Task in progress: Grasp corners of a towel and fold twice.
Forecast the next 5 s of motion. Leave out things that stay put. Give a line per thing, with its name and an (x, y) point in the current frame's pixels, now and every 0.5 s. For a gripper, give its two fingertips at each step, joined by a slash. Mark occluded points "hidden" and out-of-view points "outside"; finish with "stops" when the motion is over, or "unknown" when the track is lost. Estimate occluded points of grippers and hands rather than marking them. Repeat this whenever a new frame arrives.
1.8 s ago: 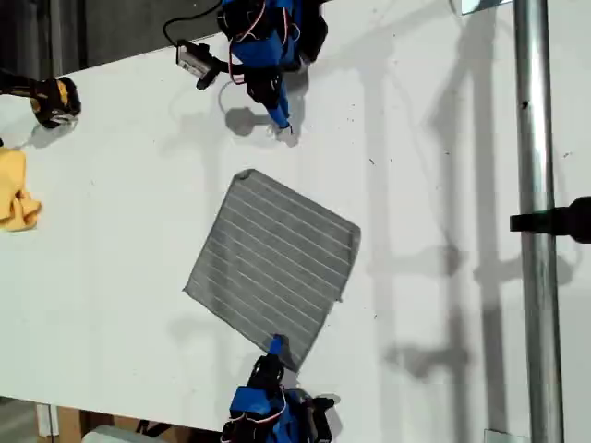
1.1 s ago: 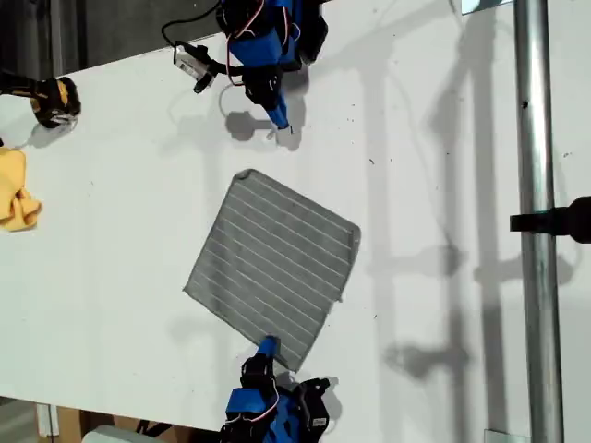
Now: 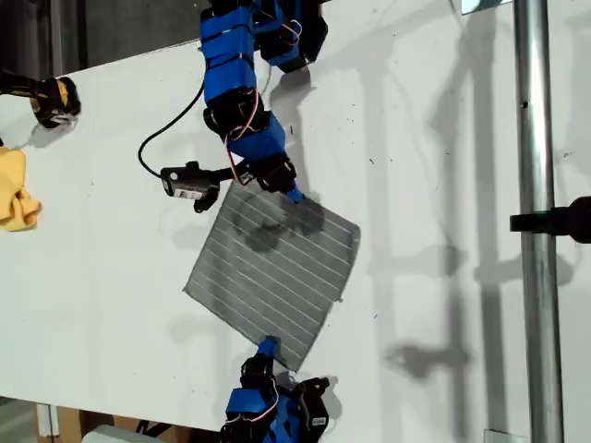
robot's right gripper: (298, 197)/(298, 197) (305, 209)/(304, 209) (315, 215)/(293, 229) (330, 220)/(310, 234) (341, 226)/(322, 240) (347, 224)/(329, 239) (348, 226)/(333, 238) (347, 222)/(337, 231) (342, 210)/(336, 214) (338, 203)/(338, 204) (340, 208)/(339, 209)

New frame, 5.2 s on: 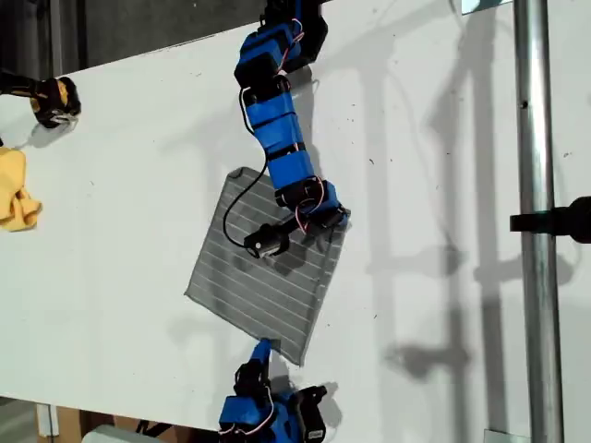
robot's left gripper: (274, 341)/(273, 341) (268, 361)/(267, 361) (285, 364)/(280, 357) (285, 367)/(270, 349) (290, 363)/(274, 347) (294, 364)/(277, 352) (297, 364)/(280, 355) (298, 365)/(281, 358) (299, 363)/(290, 360) (298, 358)/(296, 357) (302, 333)/(301, 332)

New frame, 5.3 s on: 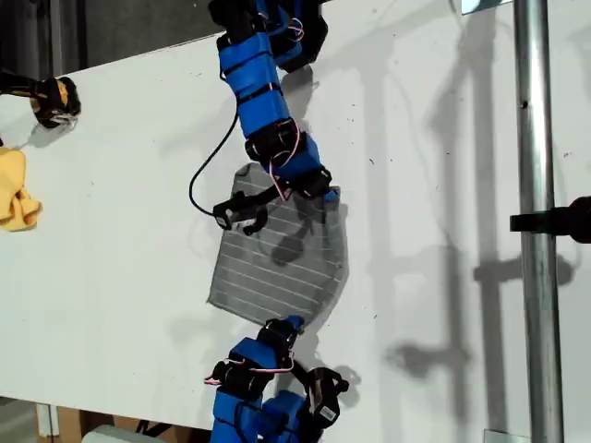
gray striped towel: (276, 251) (267, 244) (255, 239) (238, 237) (230, 236) (238, 239) (244, 240) stops
robot's left gripper: (303, 326)/(302, 325) (268, 308)/(266, 307) (223, 301)/(222, 300) (203, 295)/(202, 295) (189, 294)/(188, 294) (211, 300)/(210, 299) (235, 307)/(235, 306) (241, 309)/(232, 305) (220, 319)/(200, 309) (231, 332)/(217, 329) (262, 329)/(261, 328)
robot's right gripper: (330, 194)/(330, 195) (288, 199)/(287, 199) (234, 179)/(234, 179) (198, 165)/(198, 165) (181, 163)/(180, 163) (216, 171)/(216, 171) (256, 168)/(256, 168) (264, 163)/(261, 164) (225, 147)/(196, 155) (239, 112)/(207, 114) (276, 110)/(259, 111)

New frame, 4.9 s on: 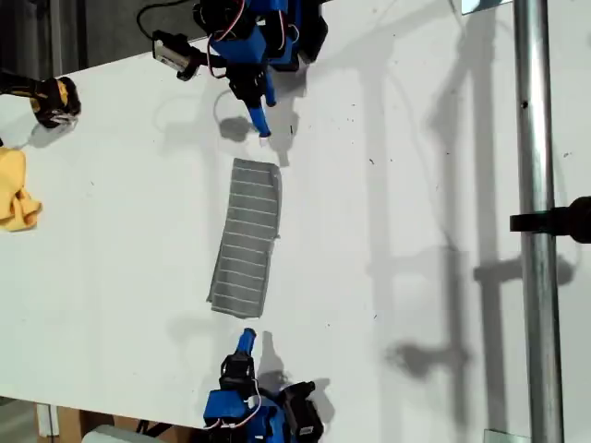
gray striped towel: (247, 238) (247, 238) (247, 238) (247, 238) (250, 226) (253, 210) (257, 195) (258, 196) (258, 200) (259, 204) (257, 208)
robot's left gripper: (256, 329)/(255, 329) (269, 330)/(268, 330) (271, 330)/(271, 330) (274, 332)/(273, 331) stops
robot's right gripper: (271, 109)/(246, 109) (280, 113)/(277, 112) (262, 126)/(232, 125) (260, 158)/(231, 157) (262, 165)/(239, 165) (254, 175)/(252, 175) (261, 134)/(261, 134) (272, 120)/(271, 120) (247, 176)/(246, 176) (251, 207)/(251, 207) (255, 223)/(236, 227)

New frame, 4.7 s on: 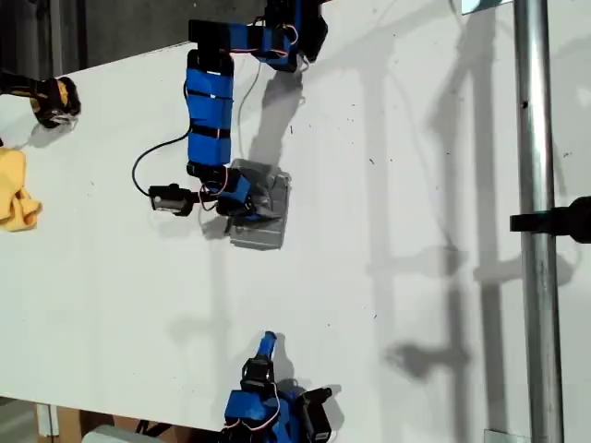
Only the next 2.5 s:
robot's right gripper: (256, 211)/(255, 211) (245, 227)/(215, 232) (199, 184)/(193, 184) (282, 114)/(282, 114) (291, 116)/(286, 116) (291, 114)/(285, 115)

